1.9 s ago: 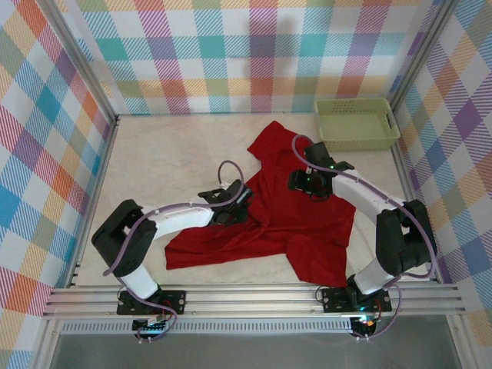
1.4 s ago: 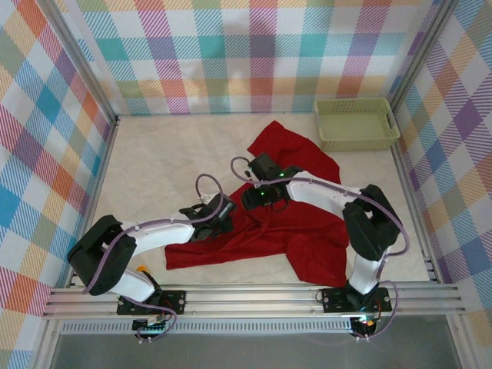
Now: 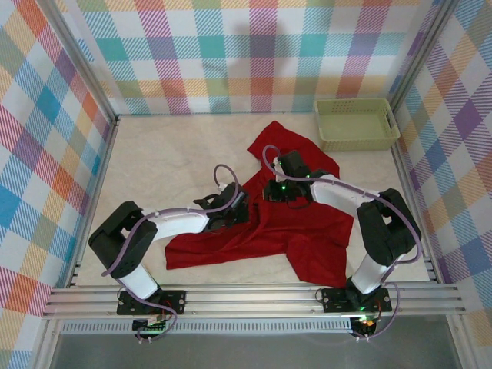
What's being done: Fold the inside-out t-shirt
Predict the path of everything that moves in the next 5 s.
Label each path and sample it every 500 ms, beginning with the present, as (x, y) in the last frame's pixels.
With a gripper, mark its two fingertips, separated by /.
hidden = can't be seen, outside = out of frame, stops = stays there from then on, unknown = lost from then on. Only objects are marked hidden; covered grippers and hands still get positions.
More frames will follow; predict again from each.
robot's left gripper: (243, 212)/(243, 212) (245, 205)/(254, 205) (250, 205)/(254, 205) (247, 209)/(250, 209) (245, 208)/(245, 208) (232, 203)/(233, 203) (214, 198)/(217, 198) (217, 206)/(228, 203) (230, 212)/(238, 209) (234, 212)/(238, 210) (221, 205)/(221, 205)
robot's right gripper: (265, 196)/(266, 196) (265, 194)/(265, 194) (266, 194)/(267, 194) (267, 193)/(267, 193) (269, 193)/(269, 193) (268, 188)/(268, 188) (260, 190)/(270, 189) (263, 196)/(274, 194) (268, 195)/(280, 193) (268, 195)/(280, 194) (274, 179)/(287, 179)

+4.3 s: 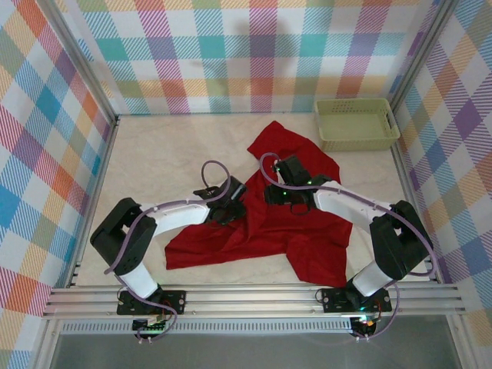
red t-shirt: (279, 214) (279, 214) (275, 212) (274, 211) (272, 212) (270, 213) (270, 214) (269, 214) (269, 214) (255, 195) (254, 188)
robot's left gripper: (232, 213)/(238, 211) (234, 208)/(234, 208) (192, 199)/(192, 199) (185, 199)/(186, 199) (172, 195)/(172, 195) (164, 193)/(164, 192) (164, 191)/(165, 191) (165, 191)/(165, 191) (163, 188)/(163, 188) (140, 152)/(140, 152) (150, 134)/(150, 134)
robot's right gripper: (268, 195)/(280, 194) (269, 195)/(282, 193) (270, 142)/(283, 142) (273, 127)/(286, 125) (280, 141)/(291, 142) (285, 175)/(297, 177) (293, 144)/(305, 147) (300, 152)/(310, 154) (302, 150)/(303, 150) (320, 91)/(320, 91) (323, 87)/(324, 87)

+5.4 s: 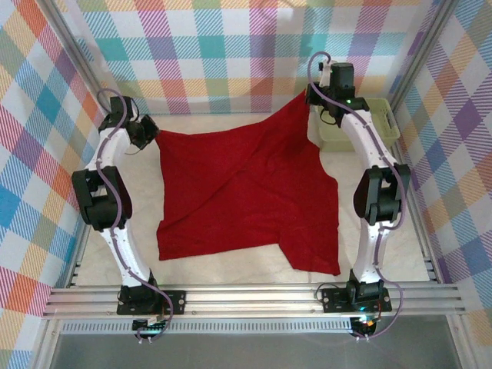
red t-shirt: (254, 188) (243, 181) (238, 167) (235, 140) (238, 140) (243, 157) (250, 159) (258, 149) (264, 140) (249, 176) (245, 182)
robot's left gripper: (156, 133)/(156, 133) (145, 131)/(145, 131) (131, 112)/(132, 112) (82, 94)/(82, 93) (65, 102)/(66, 102) (113, 111)/(113, 111) (110, 106)/(110, 105) (82, 103)/(82, 103) (91, 87)/(91, 87) (141, 121)/(141, 121) (153, 130)/(153, 130)
robot's right gripper: (310, 89)/(311, 89) (297, 78)/(297, 78) (307, 66)/(307, 66) (359, 46)/(360, 45) (426, 44)/(427, 44) (368, 19)/(369, 19) (352, 42)/(353, 42) (413, 38)/(414, 38) outside (319, 58)/(320, 58) (292, 85)/(293, 85)

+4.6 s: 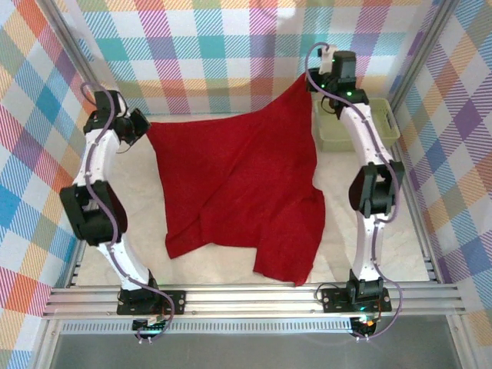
red t-shirt: (246, 183) (244, 181) (244, 188) (248, 196) (248, 196) (248, 196) (249, 198) (256, 204) stops
robot's left gripper: (148, 126)/(148, 126) (153, 130)/(153, 130) (155, 149)/(155, 149) (152, 169)/(153, 169) (151, 182)/(158, 173) (171, 203)/(182, 191) (175, 229)/(186, 218) (160, 233)/(170, 220) (157, 230)/(173, 216) (154, 175)/(167, 164) (160, 187)/(172, 177)
robot's right gripper: (309, 72)/(310, 72) (291, 84)/(292, 84) (301, 116)/(302, 116) (321, 142)/(322, 143) (315, 149)/(325, 153) (308, 173)/(321, 181) (304, 193)/(316, 201) (319, 194)/(332, 203) (320, 211)/(336, 219) (310, 161)/(325, 166) (320, 161)/(337, 166)

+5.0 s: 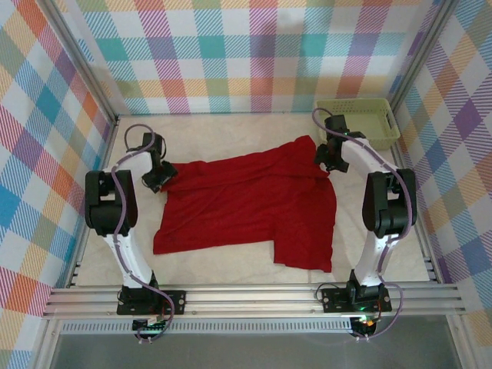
red t-shirt: (256, 204) (256, 204) (254, 199) (251, 191) (248, 184) (248, 185) (248, 190) (250, 196) stops
robot's left gripper: (160, 187)/(172, 177) (164, 187)/(170, 182) (167, 183)/(168, 182) (161, 154)/(161, 154) (158, 128)/(158, 128) (163, 137)/(164, 136) (161, 147)/(161, 147) (164, 173)/(165, 171) (169, 195)/(174, 187) (171, 196)/(177, 189) (180, 195)/(181, 193)
robot's right gripper: (320, 161)/(337, 166) (318, 168)/(334, 173) (324, 171)/(324, 171) (324, 126)/(325, 126) (312, 86)/(312, 86) (306, 96)/(306, 96) (317, 103)/(317, 103) (330, 140)/(331, 140) (336, 146)/(337, 146) stops

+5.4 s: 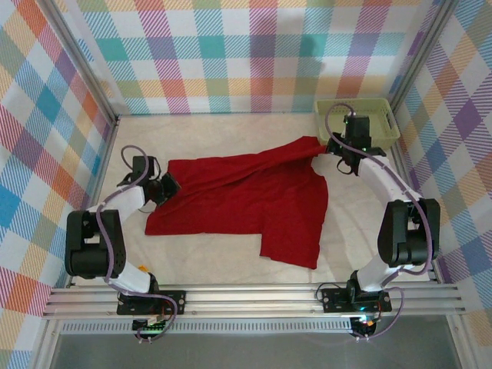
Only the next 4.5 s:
red t-shirt: (250, 197) (225, 164) (239, 132) (249, 157) (251, 201) (261, 188) (260, 197) (255, 197) (249, 197) (244, 197)
robot's left gripper: (178, 189)/(178, 189) (103, 114)/(103, 114) (51, 89)/(51, 89) (88, 94)/(88, 94) (32, 144)/(33, 144) (88, 99)/(88, 99) (158, 135)/(158, 135) (155, 125)/(155, 125) (145, 134)/(145, 134) (154, 162)/(154, 162)
robot's right gripper: (336, 141)/(337, 141) (357, 88)/(357, 88) (427, 40)/(428, 40) (443, 42)/(444, 42) outside (425, 23)/(426, 23) (326, 84)/(327, 84) (306, 83)/(306, 83) (305, 93)/(305, 93) (318, 135)/(318, 135)

